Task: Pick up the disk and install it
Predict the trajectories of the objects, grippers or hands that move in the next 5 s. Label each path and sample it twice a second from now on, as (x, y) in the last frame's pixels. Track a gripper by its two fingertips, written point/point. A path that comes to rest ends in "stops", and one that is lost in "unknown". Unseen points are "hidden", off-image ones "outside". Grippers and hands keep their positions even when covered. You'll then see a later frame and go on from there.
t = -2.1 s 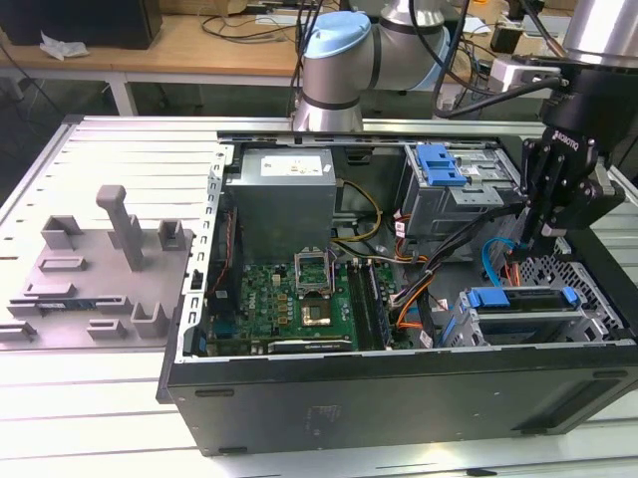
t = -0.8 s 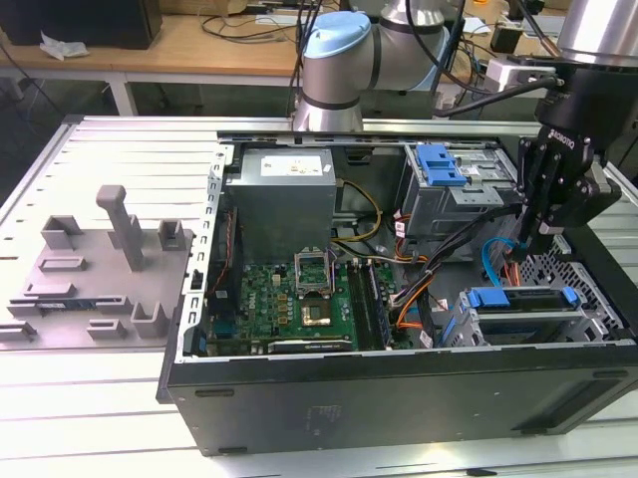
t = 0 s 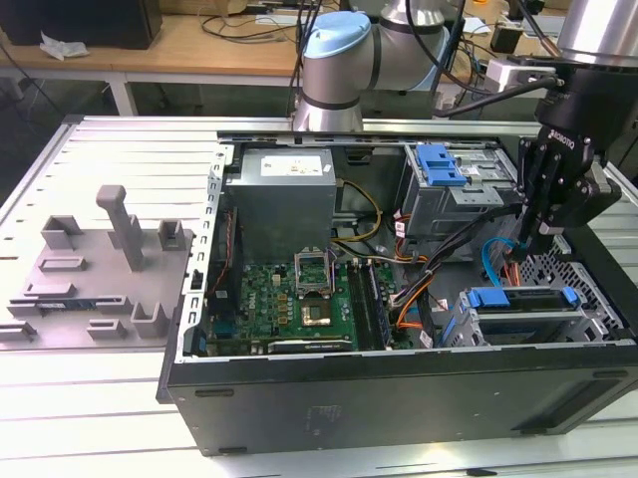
gripper: (532, 237)/(541, 247) (535, 241)/(538, 245) (536, 241)/(539, 245) (538, 242)/(541, 245) (535, 241)/(538, 245) (535, 242)/(539, 245) (541, 247)/(544, 251) (545, 251)/(549, 255) (556, 249)/(560, 253) (562, 257)/(566, 261) (563, 261)/(568, 265)

